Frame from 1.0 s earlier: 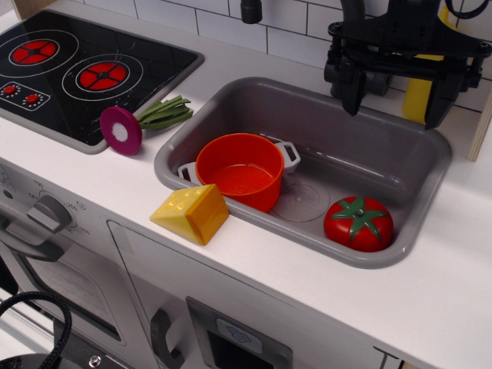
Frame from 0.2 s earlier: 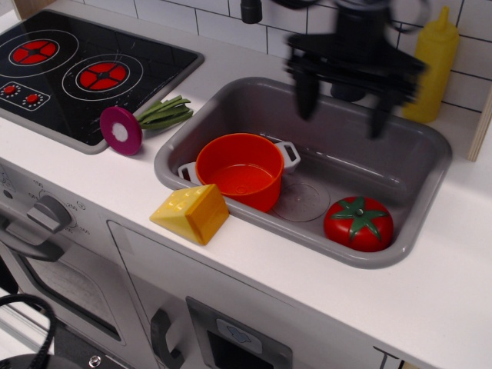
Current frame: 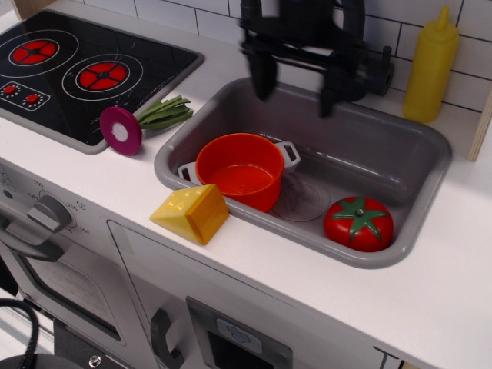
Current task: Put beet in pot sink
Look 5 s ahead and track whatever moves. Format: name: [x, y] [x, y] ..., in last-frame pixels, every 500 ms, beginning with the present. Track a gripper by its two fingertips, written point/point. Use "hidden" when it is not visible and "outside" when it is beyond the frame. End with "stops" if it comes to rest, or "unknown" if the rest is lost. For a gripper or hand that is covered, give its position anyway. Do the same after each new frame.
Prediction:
purple toy beet with green stalks: [141, 125] [141, 125] [141, 125] [141, 125] [141, 125] [140, 121] [156, 108] [208, 107] [246, 135] [250, 139] [244, 161]
black robot gripper: [263, 99]/[325, 116] [187, 70]/[240, 87] [125, 53]/[171, 67] [120, 88]/[161, 97] [123, 113]/[159, 123] [140, 116]/[154, 120] [158, 105]/[171, 109] [210, 99]/[222, 103] [247, 125]/[259, 128] [249, 117]/[269, 119] [241, 113]/[281, 115]

